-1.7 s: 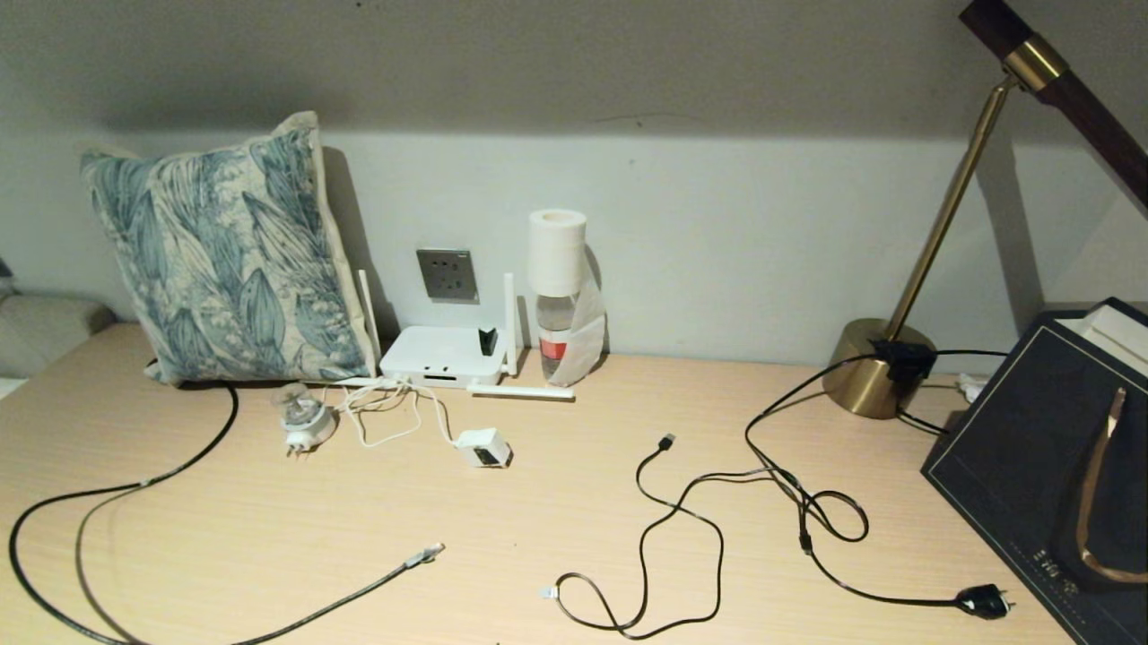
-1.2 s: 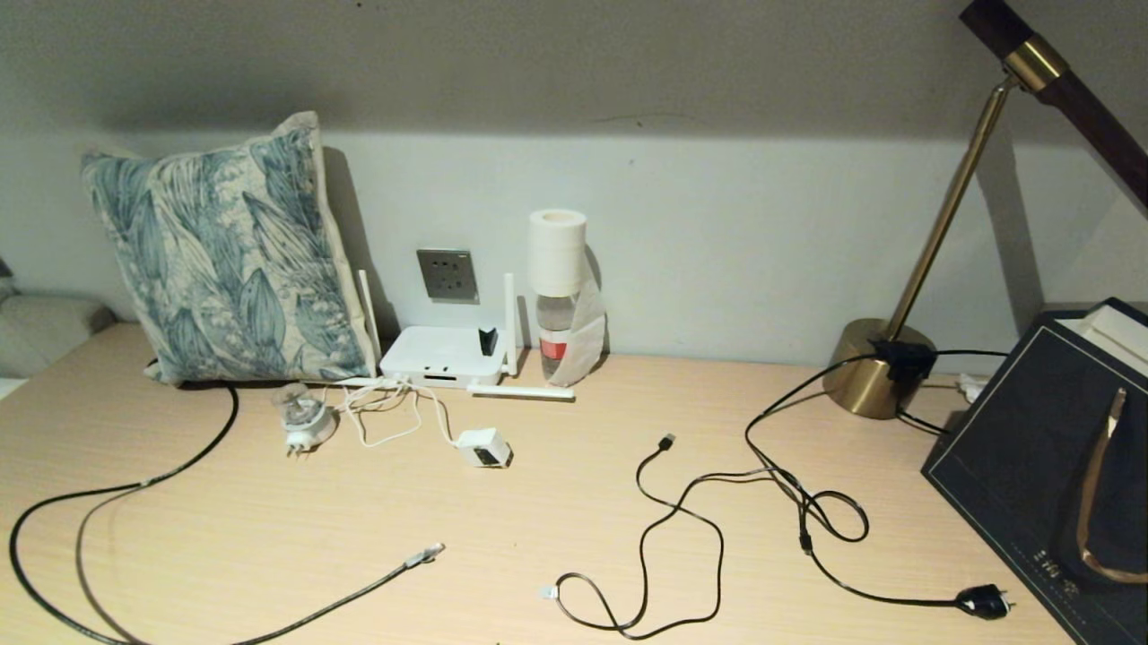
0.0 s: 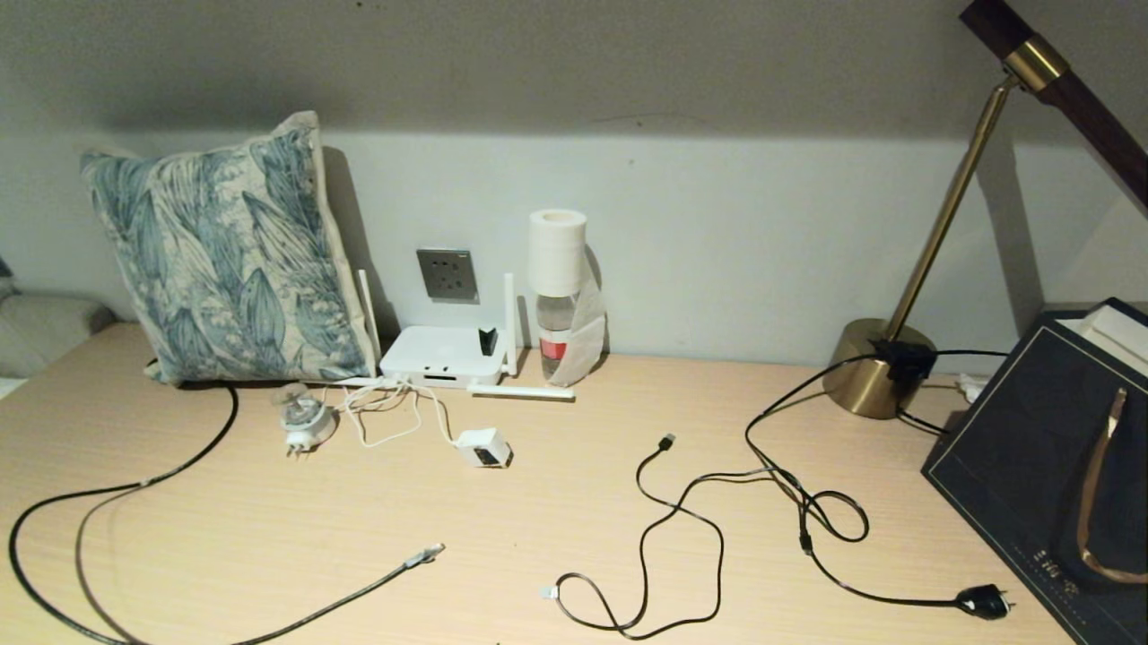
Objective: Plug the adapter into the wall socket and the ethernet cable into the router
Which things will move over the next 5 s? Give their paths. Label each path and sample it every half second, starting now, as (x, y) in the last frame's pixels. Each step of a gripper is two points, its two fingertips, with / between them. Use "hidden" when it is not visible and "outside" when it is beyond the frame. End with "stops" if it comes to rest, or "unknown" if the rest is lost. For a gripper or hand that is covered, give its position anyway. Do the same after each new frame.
black robot gripper: outside outside (361, 393)/(361, 384) (414, 407)/(415, 399) (416, 430)/(429, 393) (433, 450)/(453, 391) (448, 462)/(469, 396) (459, 469)/(480, 399) (472, 477)/(493, 403) (493, 488)/(509, 414) (492, 483)/(506, 420)

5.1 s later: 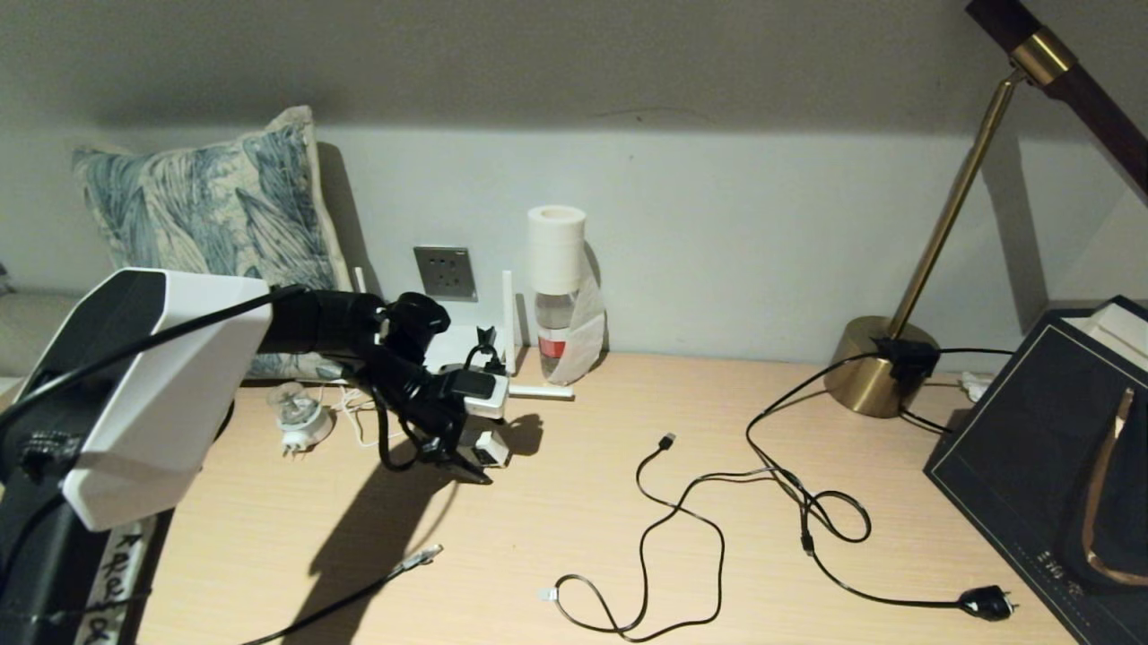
white power adapter: (483, 448) (483, 446) (447, 392) (409, 335) (395, 314) (401, 313) (401, 274) (407, 276) (416, 278) stops
black robot gripper: (491, 482)/(506, 421) (497, 463)/(501, 433) (467, 403)/(467, 380) (435, 340)/(431, 322) (422, 311)/(410, 301) (424, 303)/(402, 300) (420, 267)/(397, 265) (427, 269)/(403, 267) (434, 271)/(410, 269) stops

